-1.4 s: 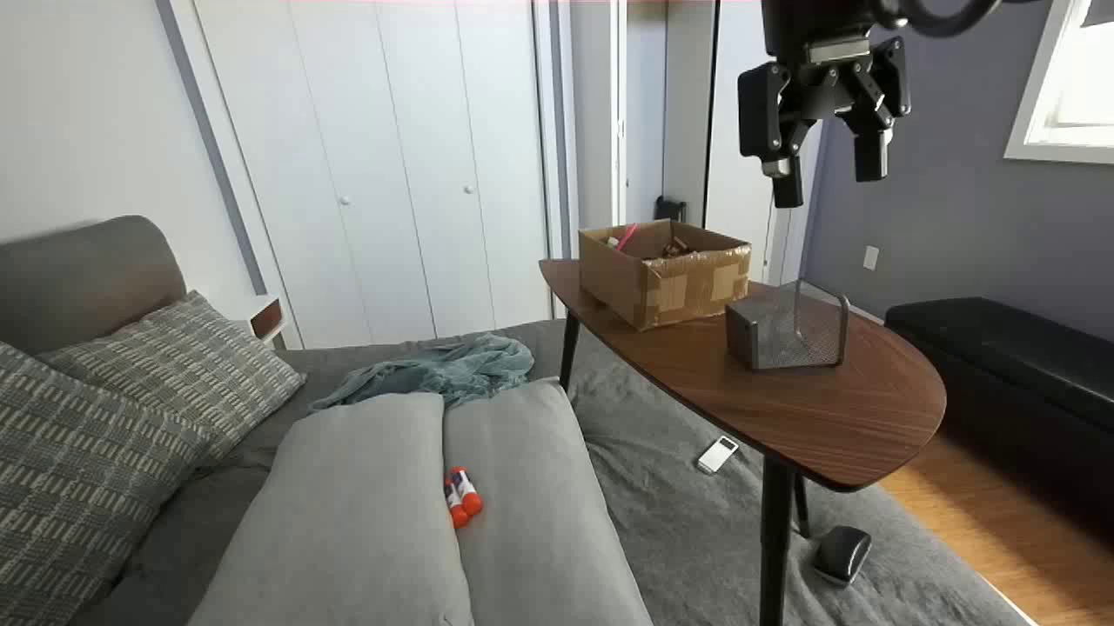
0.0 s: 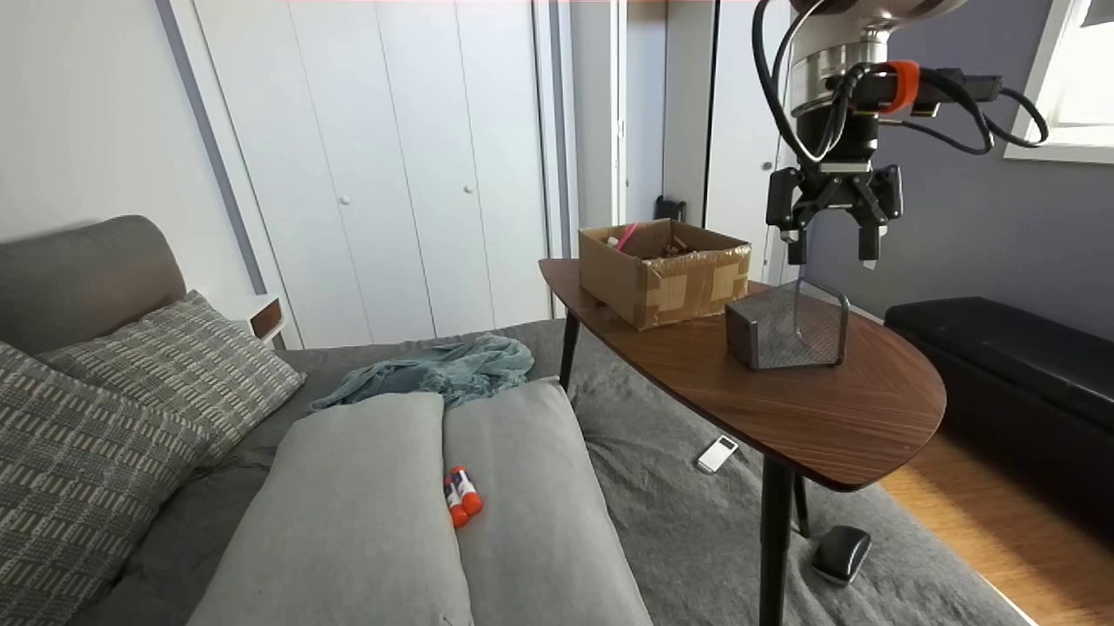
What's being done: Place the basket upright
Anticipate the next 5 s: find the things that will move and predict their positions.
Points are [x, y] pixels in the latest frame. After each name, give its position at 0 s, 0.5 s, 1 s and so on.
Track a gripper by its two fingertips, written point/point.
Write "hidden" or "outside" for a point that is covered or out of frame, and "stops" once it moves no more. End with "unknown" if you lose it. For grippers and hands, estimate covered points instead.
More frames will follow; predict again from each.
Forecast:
gray mesh basket: [788, 329] [788, 329] [787, 328] [772, 327] [752, 329] [752, 329] [752, 329] [763, 324] [775, 318] [803, 310] [845, 307]
gripper: [867, 261]/[800, 266] [843, 283]/[779, 264] [835, 299]/[772, 276] [805, 306]/[771, 289] [788, 279]/[787, 279] [818, 279]/[800, 273] [826, 304]/[774, 282] [789, 321]/[741, 289] [763, 315]/[746, 303] [779, 295]/[775, 293] [812, 302]/[807, 302]

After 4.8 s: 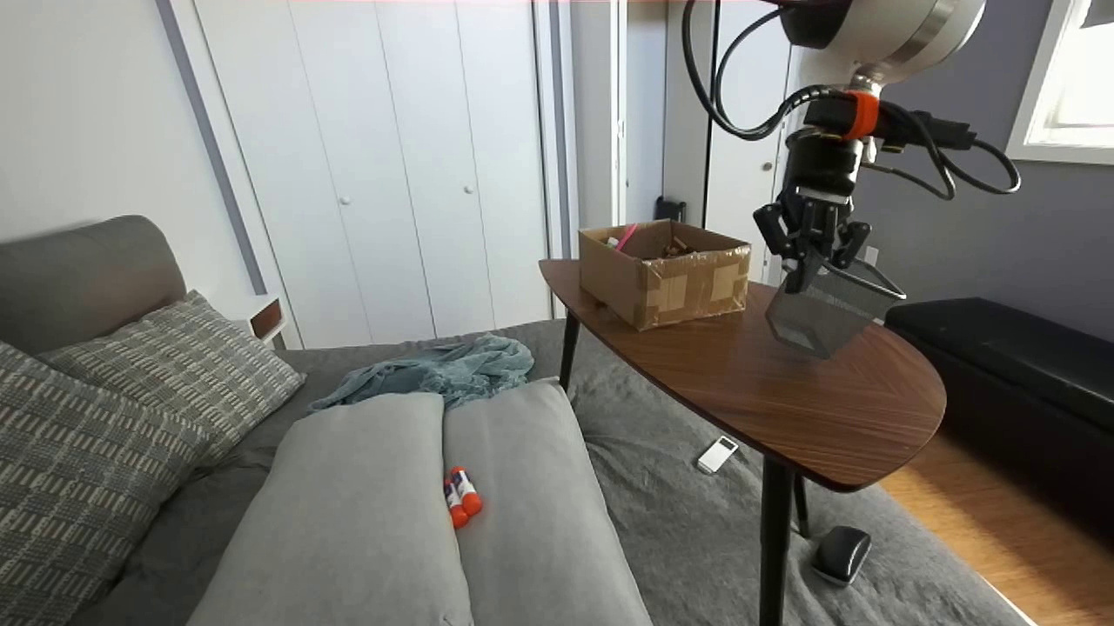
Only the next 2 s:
gray mesh basket: [830, 304] [853, 315] [858, 325] stops
gripper: [801, 296]/[796, 295] [839, 309]/[821, 314] [870, 276]/[818, 299] [909, 182]/[834, 210] [945, 131]/[865, 149]

